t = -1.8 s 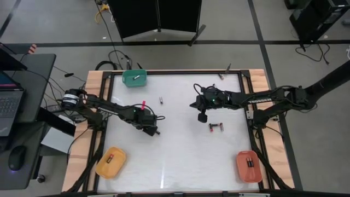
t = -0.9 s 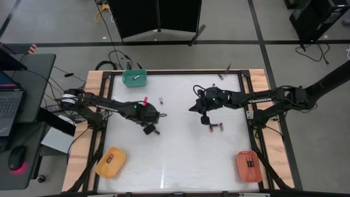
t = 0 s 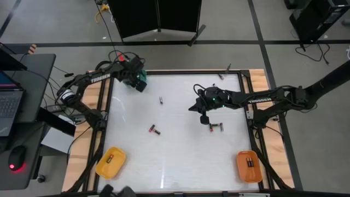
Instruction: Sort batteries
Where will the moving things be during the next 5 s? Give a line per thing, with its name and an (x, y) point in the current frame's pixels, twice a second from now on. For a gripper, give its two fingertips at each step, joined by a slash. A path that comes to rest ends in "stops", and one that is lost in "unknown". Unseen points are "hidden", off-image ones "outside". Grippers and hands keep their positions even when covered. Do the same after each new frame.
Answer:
robot's left gripper: (134, 83)/(135, 84) (139, 75)/(140, 76) (139, 76)/(140, 77) (139, 78)/(140, 79) (138, 78)/(141, 81) (144, 69)/(145, 70) (154, 63)/(154, 63) (159, 82)/(159, 82) (158, 92)/(158, 92) (156, 96)/(156, 96) (156, 96)/(156, 97)
robot's right gripper: (189, 110)/(189, 110) (188, 110)/(188, 110) (189, 110)/(189, 110) (189, 109)/(189, 109) (189, 109)/(189, 109) (189, 107)/(189, 107) (189, 108)/(189, 108) (189, 107)/(189, 106) (191, 101)/(191, 101) (193, 98)/(193, 97) (200, 97)/(200, 96)

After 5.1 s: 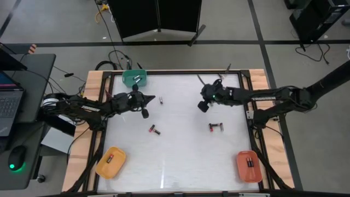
robot's right gripper: (201, 94)/(201, 94) (216, 85)/(217, 84) (218, 81)/(222, 78) (218, 77)/(222, 75) (219, 74)/(222, 71) (219, 78)/(222, 75) (219, 78)/(222, 75) (219, 79)/(222, 77) (219, 80)/(221, 78) (222, 81)/(223, 80) (220, 77)/(221, 76)

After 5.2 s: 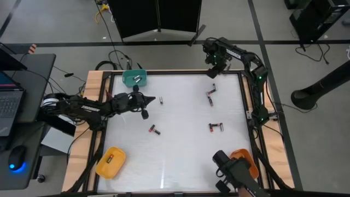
robot's right gripper: (218, 75)/(220, 74) (213, 76)/(214, 75) (220, 107)/(221, 106) (233, 153)/(234, 152) (239, 168)/(240, 167) (238, 165)/(242, 164) (241, 160)/(246, 157) (213, 138)/(214, 134) (195, 132)/(195, 131) (197, 131)/(198, 130) (202, 135)/(205, 132)

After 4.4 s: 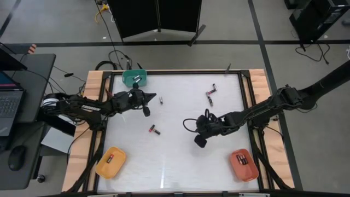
red and black battery: hidden hidden hidden hidden (211, 127) (207, 132) (192, 130) (180, 121) stops
black and copper battery: hidden hidden hidden hidden hidden (215, 118) (214, 115) (213, 110) (213, 108) stops
robot's left gripper: (156, 94)/(157, 94) (156, 95)/(157, 95) (156, 95)/(157, 95) (156, 95)/(157, 95) (156, 95)/(157, 95) (156, 95)/(157, 95) (157, 99)/(157, 99) (160, 103)/(160, 105) (173, 112)/(172, 120) (180, 118)/(178, 125) (180, 119)/(178, 124)
robot's right gripper: (196, 131)/(197, 130) (202, 134)/(204, 131) (208, 130)/(213, 128) (209, 131)/(213, 129) (211, 131)/(214, 130) (211, 133)/(213, 132) (193, 134)/(194, 133) (180, 122)/(180, 121) stops

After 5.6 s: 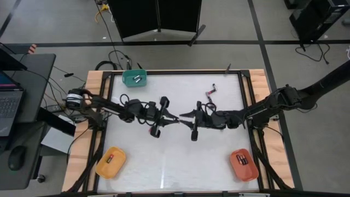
robot's left gripper: (178, 119)/(177, 121) (168, 113)/(168, 115) (142, 131)/(143, 132) (125, 157)/(126, 158) (115, 153)/(116, 154) (116, 150)/(118, 151) (117, 149)/(119, 150) (116, 149)/(118, 151) (110, 145)/(113, 147) (119, 135)/(120, 135) (146, 122)/(146, 123)
robot's right gripper: (178, 120)/(179, 116) (180, 119)/(182, 113) (182, 115)/(182, 113) (182, 110)/(182, 109) (181, 111)/(182, 110) (181, 111)/(181, 110) (181, 111)/(182, 110) (182, 111)/(182, 110) (182, 111)/(182, 110) (182, 111)/(182, 110) (185, 113)/(185, 113)

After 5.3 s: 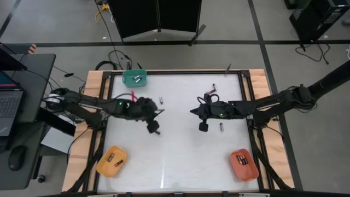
red and black battery: (119, 163) (117, 160) (115, 157) stops
robot's left gripper: (158, 114)/(158, 115) (164, 104)/(164, 105) (174, 108)/(174, 109) (174, 111)/(174, 112) (174, 111)/(174, 112) (174, 111)/(174, 112) (174, 111)/(174, 112) (173, 107)/(174, 108) stops
robot's right gripper: (190, 112)/(190, 111) (202, 109)/(202, 108) (209, 112)/(211, 108) (211, 112)/(212, 107) (214, 110)/(215, 105) (215, 110)/(215, 108) (218, 121)/(219, 119) (235, 154)/(236, 154) (242, 166)/(244, 165) (238, 167)/(241, 166) (236, 167)/(240, 164)

